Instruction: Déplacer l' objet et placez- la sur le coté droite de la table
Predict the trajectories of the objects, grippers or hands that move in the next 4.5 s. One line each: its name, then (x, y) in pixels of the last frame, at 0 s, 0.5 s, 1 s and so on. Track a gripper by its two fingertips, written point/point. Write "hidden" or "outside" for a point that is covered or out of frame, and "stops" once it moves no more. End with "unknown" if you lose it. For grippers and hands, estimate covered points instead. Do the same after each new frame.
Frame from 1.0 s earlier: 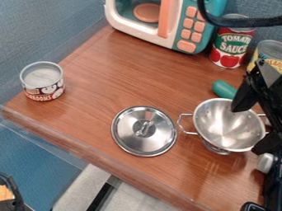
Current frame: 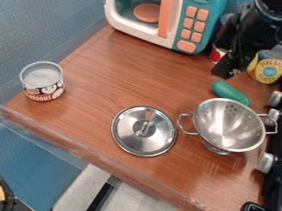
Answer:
green toy cucumber: (230, 93) (230, 93) (230, 93) (232, 93) (232, 93) (214, 81) (174, 49) (131, 42) (115, 42) (107, 44)
black robot gripper: (213, 72)/(225, 78) (215, 70)/(218, 81) (219, 72)/(215, 87) (226, 81)/(218, 96) (224, 83)/(216, 96) (205, 73)/(198, 87) (164, 45)/(158, 57) (124, 38)/(119, 49) (109, 39)/(104, 50) (100, 42)/(94, 54)

